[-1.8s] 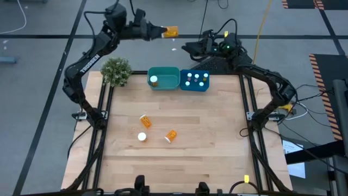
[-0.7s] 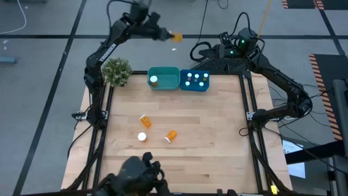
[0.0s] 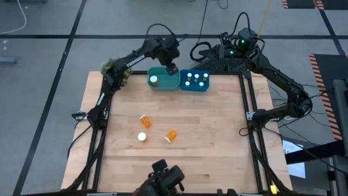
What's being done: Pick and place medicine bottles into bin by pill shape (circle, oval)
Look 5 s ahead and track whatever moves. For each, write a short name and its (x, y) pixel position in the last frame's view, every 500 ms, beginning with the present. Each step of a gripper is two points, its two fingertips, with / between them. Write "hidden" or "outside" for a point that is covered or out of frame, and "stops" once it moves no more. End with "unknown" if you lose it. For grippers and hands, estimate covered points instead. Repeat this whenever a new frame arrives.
robot's left gripper: (169, 63)/(172, 68) (170, 71)/(173, 77) (172, 72)/(174, 78) (172, 71)/(175, 78) (170, 68)/(174, 77) (167, 70)/(172, 78) (167, 99)/(174, 107) (163, 125)/(172, 133) (164, 133)/(174, 140) (163, 133)/(171, 139) (169, 133)/(174, 138)
robot's right gripper: (200, 52)/(199, 53) (200, 52)/(199, 53) (201, 51)/(200, 52) (201, 51)/(200, 52) (201, 51)/(200, 52) (201, 53)/(200, 53) (205, 58)/(201, 58) (209, 59)/(204, 58) (208, 58)/(204, 57) (207, 57)/(203, 57) (202, 67)/(199, 66)

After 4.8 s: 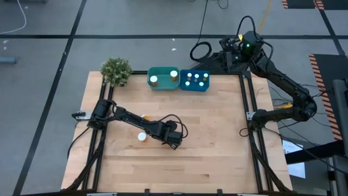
orange pill bottle with white cap: hidden hidden (172, 107) (172, 106) (172, 105) (172, 105) (173, 99) (174, 94) (175, 88) (176, 81) (176, 80)
robot's left gripper: (166, 133)/(172, 138) (171, 123)/(177, 128) (171, 106)/(175, 111) (171, 106)/(175, 111) (171, 104)/(175, 110) (171, 103)/(175, 109) (170, 102)/(175, 109) (165, 89)/(173, 100) (167, 78)/(176, 90) (170, 76)/(176, 84) (170, 77)/(175, 84)
robot's right gripper: (205, 62)/(201, 61) (199, 84)/(200, 83) (187, 100)/(189, 106) (175, 102)/(178, 109) (173, 100)/(175, 106) (173, 101)/(175, 104) (174, 101)/(175, 104) (176, 93)/(177, 97) (180, 78)/(178, 82) stops

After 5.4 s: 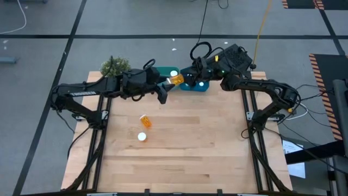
orange pill bottle with white cap: (176, 80) (174, 71) (166, 57) (168, 59) (165, 68) hidden (165, 75) hidden hidden (165, 75) (165, 75)
robot's left gripper: (170, 77)/(175, 84) (168, 70)/(173, 75) (161, 55)/(165, 60) (164, 54)/(167, 59) (161, 68)/(164, 74) (161, 72)/(163, 78) (162, 71)/(164, 78) (160, 68)/(163, 76) (161, 79)/(167, 83) (159, 104)/(167, 107) (143, 111)/(152, 110)
robot's right gripper: (181, 70)/(178, 77) (189, 63)/(184, 71) (193, 62)/(187, 70) (192, 53)/(188, 59) (192, 54)/(189, 60) (192, 55)/(189, 61) (192, 55)/(189, 61) (192, 55)/(189, 61) (196, 60)/(192, 65) (200, 65)/(196, 69) (204, 67)/(198, 71)

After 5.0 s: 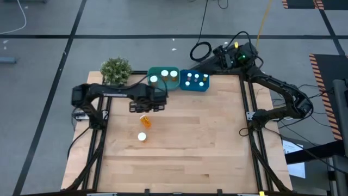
orange pill bottle with white cap: (145, 121) (145, 121) (146, 119) (148, 118) (153, 107) (165, 83) (172, 62) (181, 58) (187, 57) stops
robot's left gripper: (144, 110)/(153, 110) (137, 118)/(148, 114) (140, 120)/(150, 116) (144, 118)/(150, 117) (149, 103)/(155, 103) (164, 75)/(169, 77) (167, 51)/(171, 54) (178, 48)/(181, 50) (182, 46)/(184, 50) (187, 49)/(189, 53) (187, 48)/(189, 53)
robot's right gripper: (205, 67)/(199, 71) (200, 70)/(196, 74) (199, 69)/(195, 73) (197, 68)/(195, 71) (193, 68)/(193, 72) (187, 79)/(187, 81) (187, 76)/(183, 74) (192, 65)/(188, 61) (193, 61)/(189, 57) (193, 57)/(191, 55) (193, 58)/(191, 56)

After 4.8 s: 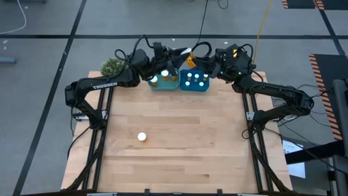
orange pill bottle with white cap: (190, 58) (190, 58) (189, 58) (190, 58) (189, 61) (189, 65) (188, 69) (187, 70) (185, 70) (181, 69) (174, 69)
robot's left gripper: (187, 48)/(189, 53) (187, 48)/(189, 53) (187, 48)/(189, 52) (187, 49)/(189, 53) (185, 51)/(184, 56) (176, 52)/(173, 57) (184, 61)/(182, 70) (188, 65)/(188, 74) (188, 67)/(188, 72) (184, 62)/(184, 67) (175, 61)/(177, 67)
robot's right gripper: (193, 58)/(191, 56) (193, 59)/(190, 57) (192, 60)/(190, 57) (192, 59)/(190, 58) (194, 57)/(192, 56) (193, 67)/(190, 66) (193, 71)/(190, 70) (193, 72)/(190, 71) (192, 72)/(190, 71) (193, 70)/(190, 70) (199, 65)/(196, 64)

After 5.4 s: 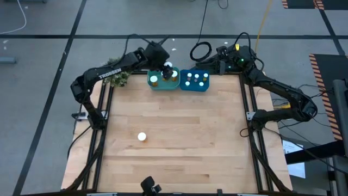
orange pill bottle with white cap: (168, 69) (166, 75) (165, 79) (164, 82) stops
robot's left gripper: (168, 63)/(172, 68) (165, 69)/(170, 74) (162, 74)/(167, 78) (163, 76)/(168, 81) (163, 78)/(169, 83) (162, 72)/(170, 79) (153, 90)/(159, 94) (144, 115)/(149, 118) (138, 131)/(150, 135) (136, 132)/(148, 138) (135, 132)/(147, 139)
robot's right gripper: (199, 65)/(196, 64) (199, 65)/(196, 64) (199, 65)/(196, 64) (199, 65)/(196, 64) (199, 65)/(196, 64) (199, 65)/(196, 64) (199, 66)/(196, 65) (199, 70)/(196, 69) (201, 75)/(197, 74) (206, 81)/(200, 80) (210, 83)/(203, 81)

